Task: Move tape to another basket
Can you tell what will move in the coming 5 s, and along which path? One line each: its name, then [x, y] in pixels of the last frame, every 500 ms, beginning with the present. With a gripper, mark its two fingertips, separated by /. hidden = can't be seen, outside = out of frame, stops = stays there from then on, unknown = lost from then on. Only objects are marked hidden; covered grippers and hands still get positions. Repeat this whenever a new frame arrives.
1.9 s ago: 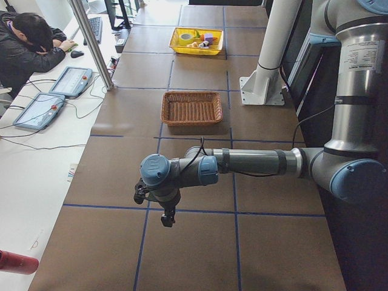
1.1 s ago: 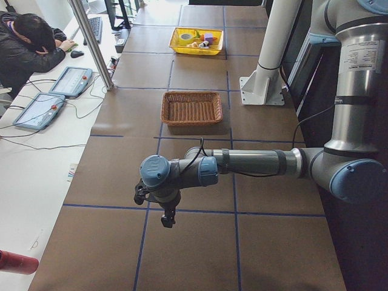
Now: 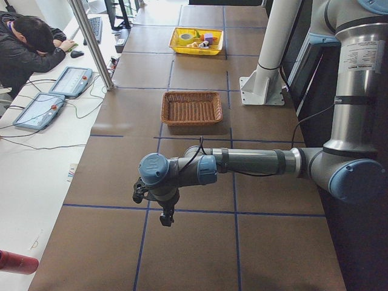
robot's left gripper: [172, 221]/[177, 198] [171, 219]/[176, 197] [171, 219]/[177, 197] [173, 220]/[179, 198] [174, 221]/[179, 198] [173, 220]/[179, 197] [172, 217]/[178, 195] [171, 214]/[177, 192] [172, 215]/[178, 192] [173, 213]/[179, 191] [172, 207]/[179, 185]
robot's right gripper: [193, 1]/outside [186, 4]/outside [184, 13]/[183, 9] [184, 24]/[184, 19] [183, 31]/[184, 26] [184, 35]/[184, 29] [186, 37]/[186, 32] [187, 39]/[188, 33] [188, 40]/[188, 36] [187, 38]/[187, 37] [181, 30]/[181, 29]

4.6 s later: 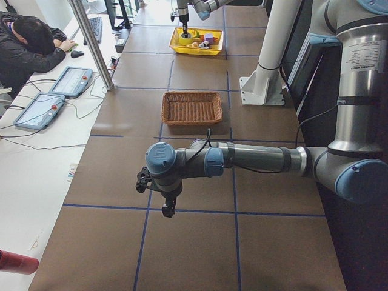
yellow tape roll: [185, 39] [181, 38] [177, 38] [180, 35] [186, 32] [192, 29] [206, 31] [215, 33] [220, 35] [224, 38] [223, 39]
robot's left gripper: [173, 212]/[179, 190] [172, 206]/[179, 184] [167, 190]/[175, 170] [168, 158]/[174, 138] [179, 128]/[182, 110] [191, 99]/[190, 81] [203, 72]/[198, 55] [212, 51]/[204, 37] [217, 43]/[208, 30] [221, 41]/[212, 28] [221, 40]/[212, 27]
robot's right gripper: [186, 38]/[186, 36] [180, 29]/[180, 28] [176, 36]/[176, 35] [183, 38]/[184, 38] [187, 37]/[188, 38] [193, 34]/[194, 36] [207, 35]/[208, 37] [219, 39]/[220, 42] [224, 44]/[225, 46] [225, 46]/[226, 49] [226, 50]/[227, 52]

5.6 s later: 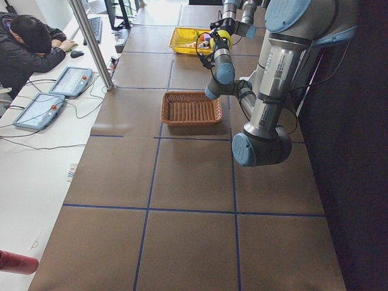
yellow tape roll: [222, 40] [222, 40] [218, 44] [207, 54] [195, 64] [195, 78] [195, 93] [195, 106] [194, 108] [192, 110] [192, 111]
robot's left gripper: [219, 36]/[214, 29] [218, 31]/[218, 31] [214, 38]/[214, 38] [204, 48]/[204, 48] [195, 61]/[195, 61] [196, 82]/[196, 82] [199, 98]/[199, 98] [196, 104]/[196, 104] [192, 107]/[193, 102] [181, 110]/[186, 99] [168, 130]/[175, 117]
robot's right gripper: [225, 48]/[226, 51] [223, 41]/[227, 53] [222, 41]/[224, 53] [210, 47]/[209, 54] [189, 48]/[189, 47] [182, 40]/[182, 35] [181, 28]/[180, 21] [183, 16]/[181, 9] [186, 12]/[183, 7] [189, 9]/[186, 4] [196, 5]/[194, 0]

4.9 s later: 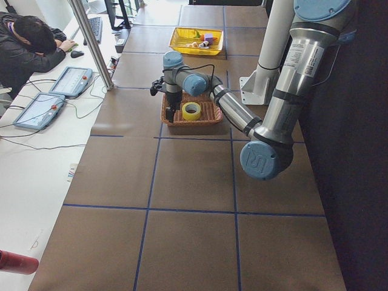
robot's left gripper: [172, 123]/[178, 111] [165, 154]/[172, 137] [163, 191]/[169, 172] [170, 210]/[175, 188] [178, 218]/[181, 196] [178, 219]/[181, 196] stops

